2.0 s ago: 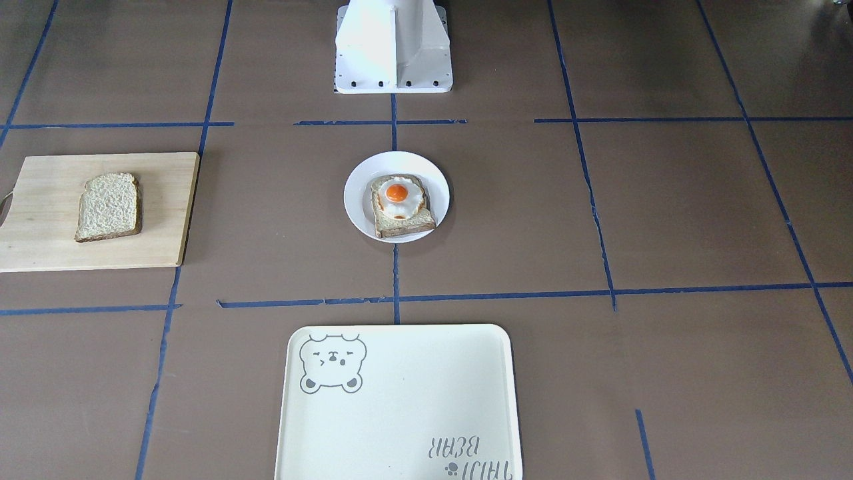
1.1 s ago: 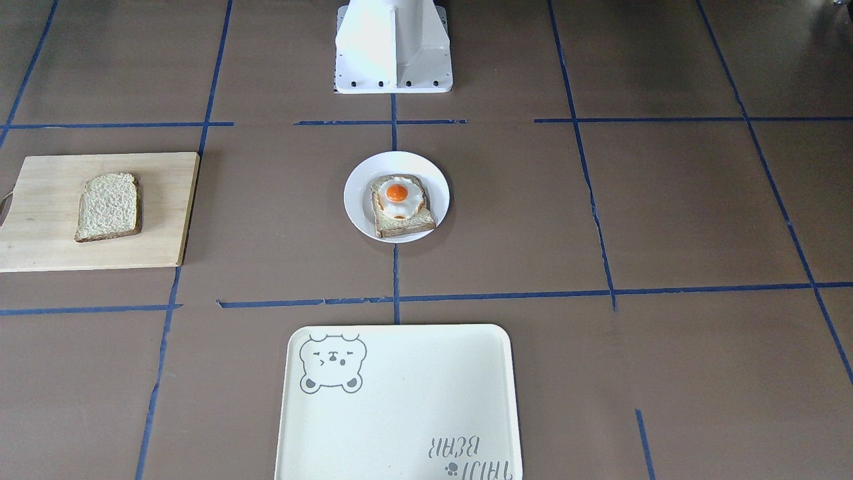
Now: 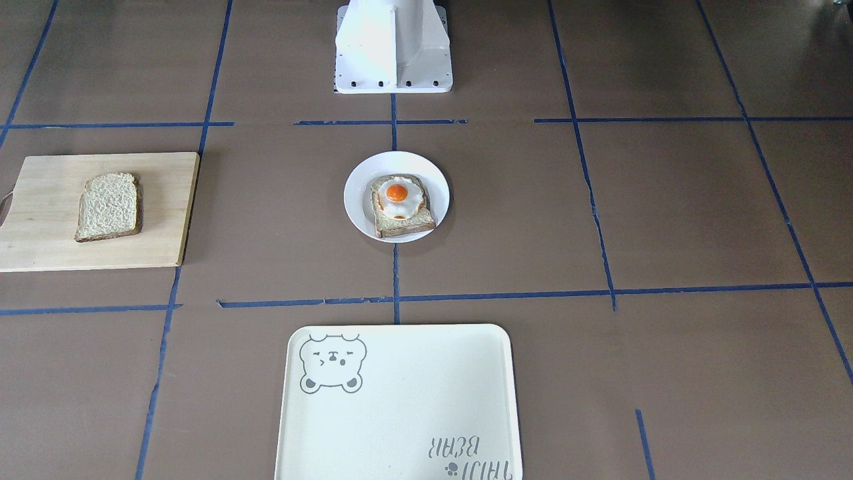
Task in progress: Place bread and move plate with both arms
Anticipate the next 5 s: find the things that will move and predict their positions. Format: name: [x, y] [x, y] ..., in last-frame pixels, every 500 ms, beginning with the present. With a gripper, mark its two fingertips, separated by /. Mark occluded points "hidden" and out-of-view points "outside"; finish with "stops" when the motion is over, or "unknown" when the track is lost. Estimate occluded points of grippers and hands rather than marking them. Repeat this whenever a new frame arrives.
plain bread slice: [109, 207] [109, 207] [109, 207] [113, 207] [128, 204] [166, 196] [204, 189] [255, 184] [354, 187] [405, 192] [407, 196]
robot's right gripper: outside [49, 191]/[4, 197] [92, 207]/[53, 210] [102, 216]/[68, 220] [94, 217]/[84, 218] [91, 211]/[90, 211] [123, 195]/[122, 196] [233, 180]/[233, 180] [356, 185]/[355, 185] [387, 194]/[387, 194] [382, 200]/[382, 200]

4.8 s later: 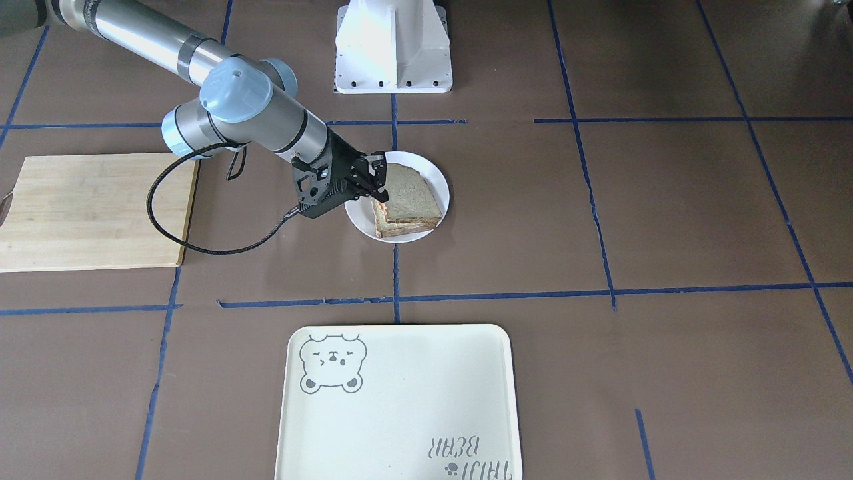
robot's left gripper: outside outside outside outside/[827, 148] [716, 177]/[681, 170] [597, 180]/[560, 173] [512, 182]/[481, 180] [470, 187]/[445, 180] [452, 184]/[430, 174] [451, 188]/[429, 178] [446, 191]/[425, 182]
robot's right gripper: [385, 198]/[385, 198] [378, 201]/[378, 201] [376, 203]/[374, 204] [374, 193]/[349, 206] [298, 188]/[254, 199] [214, 187]/[165, 194] [159, 174]/[110, 183] stops

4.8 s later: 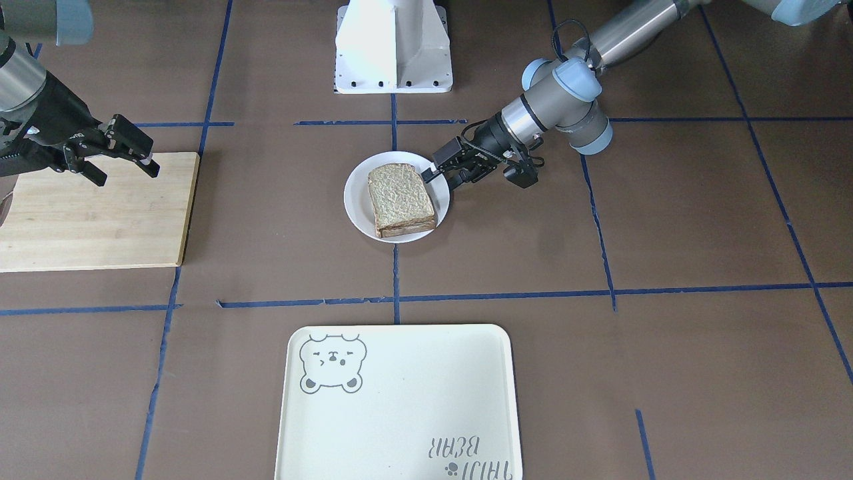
plain bread slice: [401, 197] [401, 197] [401, 197] [401, 197] [401, 197] [397, 198] [396, 219] [397, 252] [400, 307] [408, 381] [412, 392]
white round plate: [396, 197] [396, 197] [396, 197] [396, 197] [396, 197] [394, 196] [393, 216] [392, 247] [396, 301] [406, 372] [409, 383]
bread slice with fried egg: [403, 205] [403, 205] [403, 205] [403, 205] [402, 205] [399, 205] [398, 225] [398, 257] [402, 312] [410, 385] [414, 395]
robot's left gripper: [448, 189]/[426, 180] [443, 192]/[426, 186] [441, 192]/[427, 187] [441, 193]/[428, 188] [437, 191]/[428, 188] [432, 188]/[431, 187] [428, 181]/[427, 180] [431, 198]/[430, 197] [432, 278]/[432, 278] [438, 345]/[437, 345] [440, 358]/[439, 359]
robot's right gripper: [156, 174]/[107, 182] [156, 174]/[107, 182] [155, 173]/[106, 181] [154, 171]/[105, 179] [153, 171]/[104, 179] [153, 171]/[104, 179] [153, 171]/[105, 179] [150, 169]/[102, 177] [136, 157]/[90, 166] [128, 149]/[83, 159] [128, 150]/[82, 160]

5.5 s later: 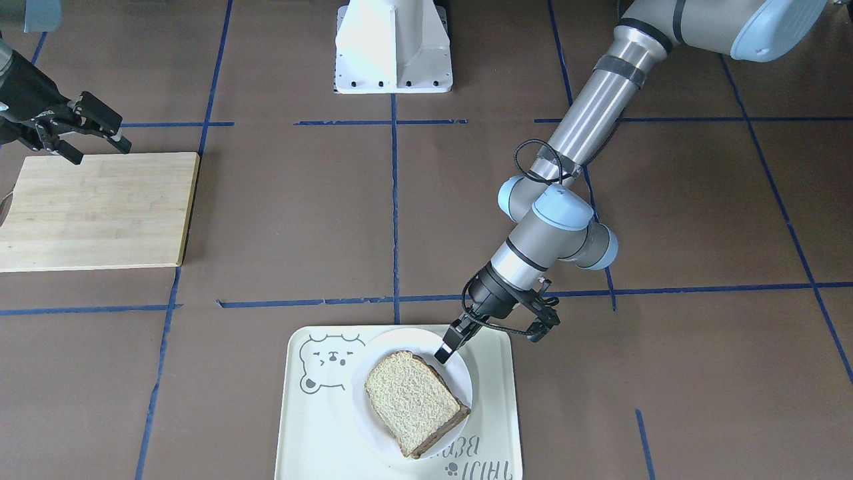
robot's left gripper: [442, 361]/[441, 362] [447, 354]/[436, 361] [464, 325]/[452, 331] [513, 297]/[494, 294] [672, 284]/[629, 284] outside/[792, 253] outside outside outside outside outside
robot's right gripper: [128, 150]/[83, 160] [129, 150]/[84, 160] [129, 150]/[84, 160] [119, 154]/[74, 162] [74, 158]/[27, 164] [3, 163]/outside outside outside outside outside outside

